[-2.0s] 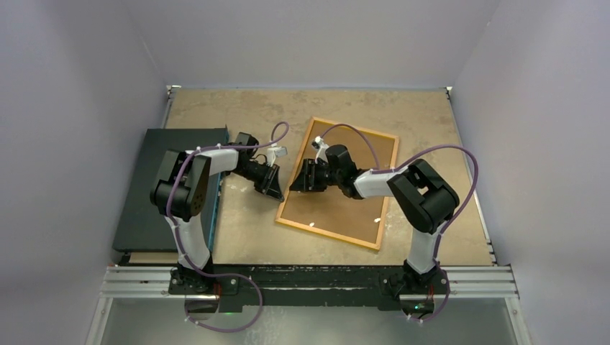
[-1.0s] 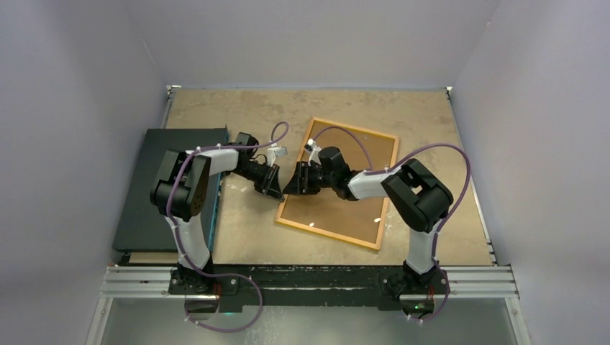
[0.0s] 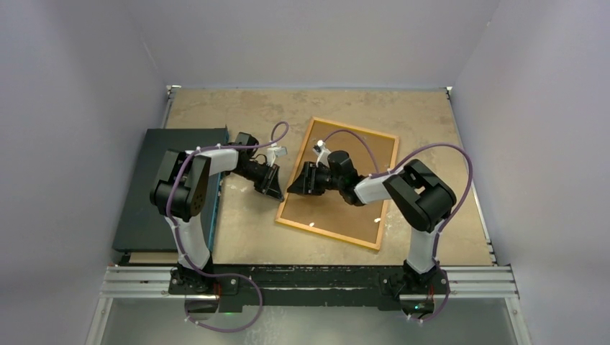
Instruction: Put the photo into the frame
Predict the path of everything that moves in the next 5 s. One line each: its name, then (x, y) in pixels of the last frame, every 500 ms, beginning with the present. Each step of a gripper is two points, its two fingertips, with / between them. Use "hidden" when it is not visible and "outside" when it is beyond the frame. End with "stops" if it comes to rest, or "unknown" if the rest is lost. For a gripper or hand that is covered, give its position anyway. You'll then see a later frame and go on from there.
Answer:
robot's left gripper: (283, 198)/(284, 199) (283, 198)/(284, 199) (283, 198)/(283, 199) (282, 198)/(283, 199) (283, 202)/(284, 203) (284, 198)/(285, 200) (296, 212)/(296, 214) (294, 157)/(296, 158) stops
robot's right gripper: (288, 190)/(296, 190) (286, 188)/(294, 189) (284, 187)/(292, 188) (278, 186)/(287, 187) (284, 174)/(298, 178) (306, 151)/(321, 156) (297, 145)/(312, 148) (294, 143)/(309, 146) (296, 144)/(309, 148) (298, 141)/(309, 145) (297, 138)/(307, 142)

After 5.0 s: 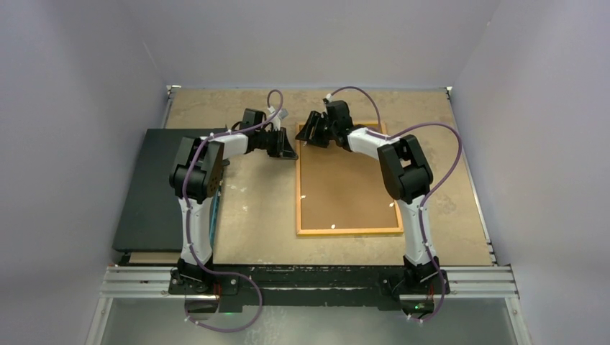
robot's left gripper: (296, 157)/(297, 157) (296, 157)/(297, 157) (296, 157)/(297, 157) (296, 157)/(297, 157) (296, 157)/(297, 157) (293, 158)/(294, 158) (279, 164)/(281, 165) (288, 184)/(289, 185) (290, 194)/(291, 196) (307, 223)/(308, 225) (272, 150)/(282, 161)
robot's right gripper: (297, 138)/(307, 142) (295, 137)/(304, 141) (294, 138)/(303, 142) (293, 140)/(301, 143) (292, 140)/(299, 143) (287, 141)/(297, 144) (336, 109)/(353, 119) (376, 122)/(392, 135) (324, 112)/(342, 121) (289, 127)/(307, 131) (293, 132)/(311, 136)

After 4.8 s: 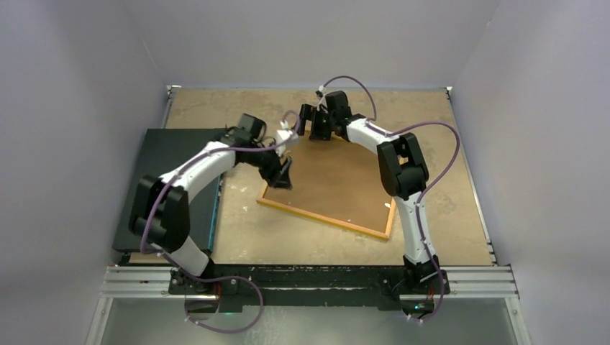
yellow wooden picture frame: (335, 179) (335, 179) (336, 180) (348, 191) stops
robot's left gripper: (285, 176)/(292, 188) (266, 157)/(271, 159) (274, 166)/(275, 166) (282, 184)/(284, 185) (283, 185)/(284, 186) (283, 186)/(284, 186) (283, 185)/(284, 186) (283, 185)/(284, 186) (283, 185)/(284, 186) (282, 185)/(283, 185) (260, 153)/(269, 156)
robot's right gripper: (291, 134)/(309, 137) (298, 126)/(316, 131) (304, 150)/(320, 157) (295, 160)/(310, 165) (286, 165)/(300, 170) (287, 166)/(300, 171) (286, 163)/(297, 167) (283, 164)/(293, 167) (282, 165)/(291, 168) (279, 166)/(292, 169) (297, 173)/(315, 164)

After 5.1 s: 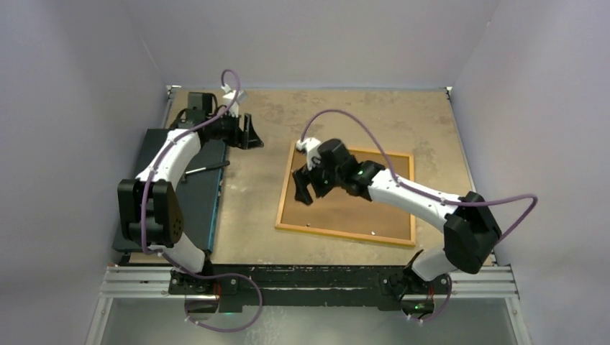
yellow wooden picture frame: (348, 192) (348, 192) (349, 194) (335, 191) (328, 184) (324, 180) (321, 177) (319, 175) (319, 175) (313, 172) (303, 165)
robot's left gripper: (251, 140)/(263, 144) (222, 128)/(235, 129) (216, 120)/(231, 124) (228, 153)/(238, 173) (229, 168)/(234, 190) (253, 165)/(249, 183) (254, 164)/(252, 170) (255, 162)/(253, 167) (257, 156)/(256, 162) (257, 154)/(256, 160) (218, 110)/(233, 133)
robot's right gripper: (297, 197)/(312, 184) (307, 231)/(315, 221) (306, 229)/(309, 225) (280, 205)/(282, 202) (271, 180)/(273, 177) (262, 175)/(264, 173) (261, 174)/(267, 169) (294, 182)/(309, 158) (301, 205)/(312, 179) (304, 182)/(306, 176) (279, 167)/(283, 161)

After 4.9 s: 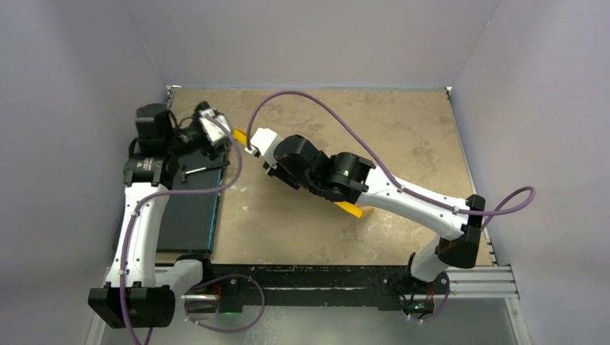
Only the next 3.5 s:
yellow wooden picture frame: (305, 169) (311, 145) (330, 148) (327, 180) (327, 188) stops
robot's left gripper: (226, 116)/(238, 139) (207, 85)/(227, 102) (218, 117)/(232, 127) (224, 150)/(238, 157) (229, 163)/(247, 173) (218, 155)/(242, 162) (210, 161)/(236, 165) (209, 157)/(235, 160)
robot's right gripper: (283, 170)/(287, 163) (318, 102)/(322, 101) (353, 123)/(356, 124) (359, 155)/(361, 157) (367, 159)/(377, 164) (387, 143)/(409, 153) (401, 155)/(426, 165) (395, 154)/(421, 159)

